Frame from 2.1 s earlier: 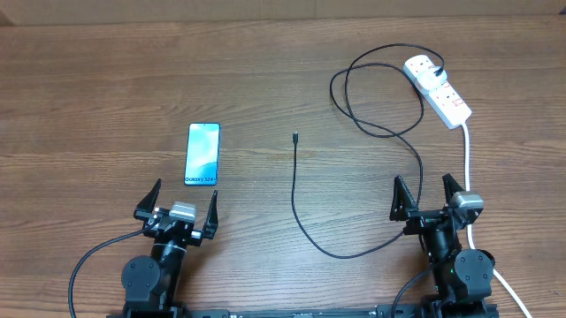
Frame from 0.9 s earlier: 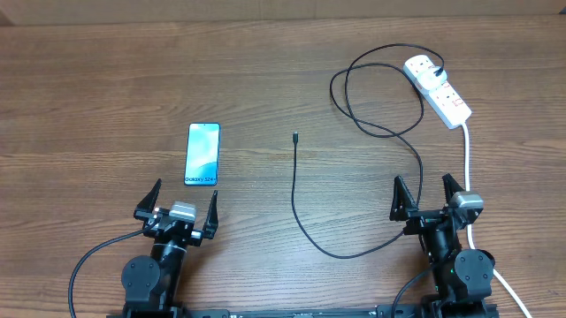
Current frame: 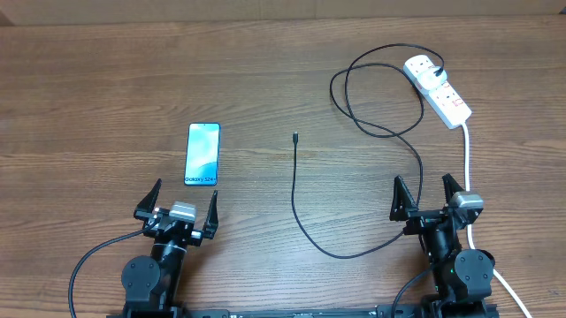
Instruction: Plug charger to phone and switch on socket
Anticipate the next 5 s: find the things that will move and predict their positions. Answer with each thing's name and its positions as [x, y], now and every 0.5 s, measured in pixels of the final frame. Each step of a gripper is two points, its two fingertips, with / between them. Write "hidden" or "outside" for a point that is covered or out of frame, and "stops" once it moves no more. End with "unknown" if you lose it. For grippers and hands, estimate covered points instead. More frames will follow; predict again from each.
robot's left gripper: [162, 181]/[210, 191] [159, 182]/[207, 189] [154, 150]/[205, 157] [171, 115]/[217, 118] [176, 136]/[218, 131] [180, 149]/[220, 149] [184, 149]/[221, 150] [191, 154]/[219, 153] stops

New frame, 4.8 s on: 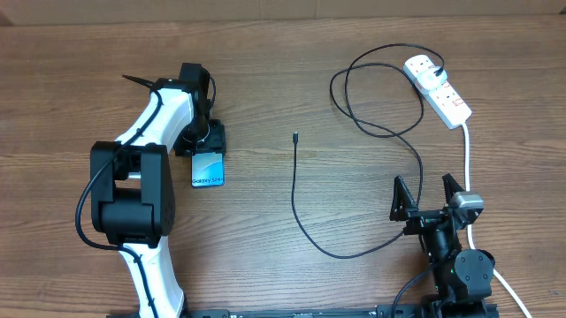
Galaxy phone with blue screen: [207, 155] [207, 154] [208, 152] [185, 148] [179, 147] [179, 147] [179, 147] [182, 146] [198, 145] [204, 145] [204, 145]
robot's left gripper: [193, 155]/[218, 152] [194, 158]/[218, 155] [194, 149]/[218, 146] [204, 147]/[214, 145] [193, 144]/[216, 141] [161, 138]/[192, 132] [161, 150]/[199, 144] [169, 150]/[201, 144] [187, 149]/[219, 145] stops

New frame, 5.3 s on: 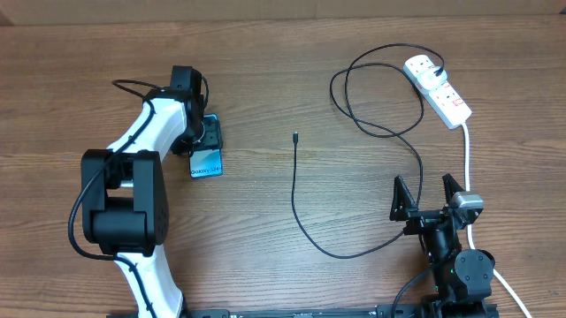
Galaxy phone with blue screen: [204, 146] [207, 146] [209, 139] [213, 131] [228, 131] [246, 132] [247, 131] [231, 133] [224, 137] [227, 137] [231, 137]
robot's left gripper: [191, 150]/[216, 146] [194, 147]/[218, 142] [193, 145]/[217, 140] [197, 125]/[222, 116] [219, 147]/[239, 129] [242, 147]/[259, 124] [253, 141]/[266, 116] [212, 146]/[228, 125] [207, 145]/[224, 125] [211, 145]/[230, 126] [214, 145]/[232, 126]
robot's right gripper: [400, 179]/[445, 176] [400, 179]/[445, 176] [400, 179]/[445, 176] [400, 179]/[445, 176] [400, 179]/[445, 176] [400, 179]/[445, 176] [400, 179]/[445, 176] [400, 179]/[445, 176] [402, 176]/[444, 173] [378, 174]/[408, 167] [344, 123]/[360, 123]

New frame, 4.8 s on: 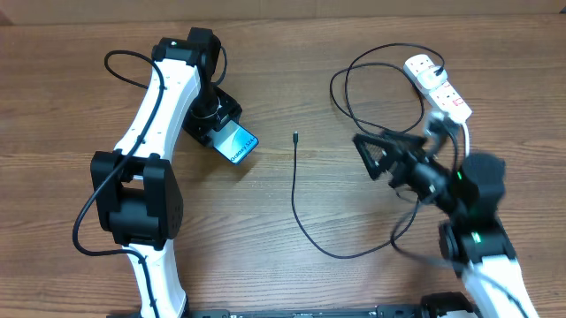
Galaxy phone with blue screen: [228, 137] [237, 137] [247, 136] [256, 136] [267, 139] [275, 140] [275, 149] [310, 109] [311, 81] [307, 78] [302, 75]
robot's left gripper: [212, 145]/[231, 126] [215, 143]/[233, 124] [236, 144]/[254, 125] [246, 145]/[264, 125] [258, 146]/[276, 126] [267, 147]/[286, 128] [281, 134]/[282, 133] [276, 111]/[287, 100] [292, 86]/[298, 77] [304, 76]/[309, 70] [306, 48]/[308, 45]
robot's right gripper: [356, 136]/[380, 129] [303, 136]/[317, 145] [277, 135]/[295, 144] [273, 138]/[291, 146] [275, 139]/[289, 146] [281, 139]/[289, 143] [283, 144]/[283, 144] [317, 113]/[317, 113] [318, 88]/[318, 88] [312, 89]/[312, 89] [310, 85]/[310, 85]

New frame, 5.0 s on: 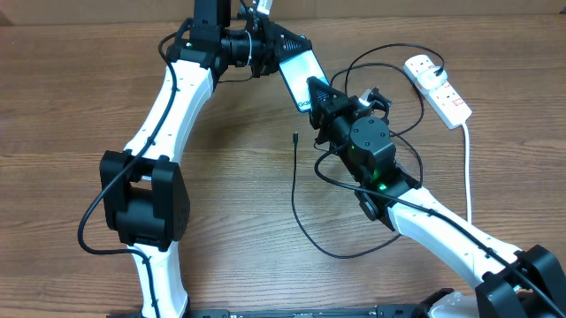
Galaxy phone with blue screen: [302, 75] [305, 72] [280, 65] [223, 65] [222, 67] [222, 69] stops
black charger cable plug: [295, 138] [295, 138] [295, 138] [295, 138] [295, 138] hidden hidden hidden [300, 118] [283, 130] [281, 140]
robot's left gripper: [306, 48]/[308, 45] [311, 42]/[311, 42] [277, 37]/[277, 37] [218, 41]/[218, 40] [221, 40]/[221, 40] [223, 40]/[223, 40] stops
robot's right gripper: [310, 85]/[310, 85] [307, 83]/[307, 91] [313, 87]/[326, 107] [312, 108]/[338, 114] [295, 138]/[302, 138] [298, 141]/[303, 141] [295, 140]/[300, 140] [297, 141]/[297, 141] [303, 126]/[303, 126] [292, 134]/[292, 134] [287, 138]/[305, 137]

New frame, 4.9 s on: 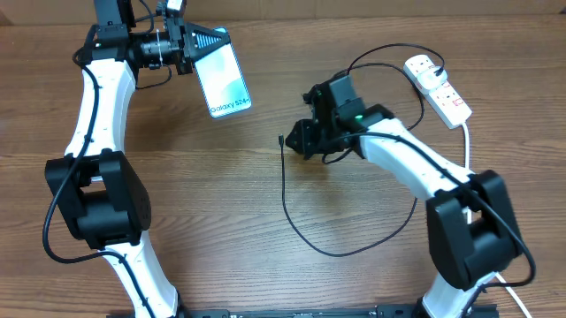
Galaxy phone with blue screen: [221, 72] [212, 72] [200, 71] [200, 71] [201, 71] [207, 71] [212, 71] [214, 69] stops
black charger cable plug: [281, 140] hidden hidden hidden hidden hidden [243, 121] [235, 116] stops
robot's left gripper: [227, 40]/[227, 40] [217, 39]/[217, 39] [204, 37]/[204, 37] [204, 37]/[204, 37] [204, 37]/[204, 37] [204, 37]/[204, 37] [219, 39]/[219, 39] [219, 39]/[219, 39] [219, 39]/[219, 39] [221, 39]/[221, 39] [224, 39]/[224, 39]
robot's right gripper: [289, 141]/[305, 141] [284, 147]/[301, 143] [277, 142]/[292, 137] [284, 144]/[285, 144] [275, 144]/[275, 144] [267, 135]/[267, 135] [248, 128]/[248, 128] [240, 123]/[240, 123] stops

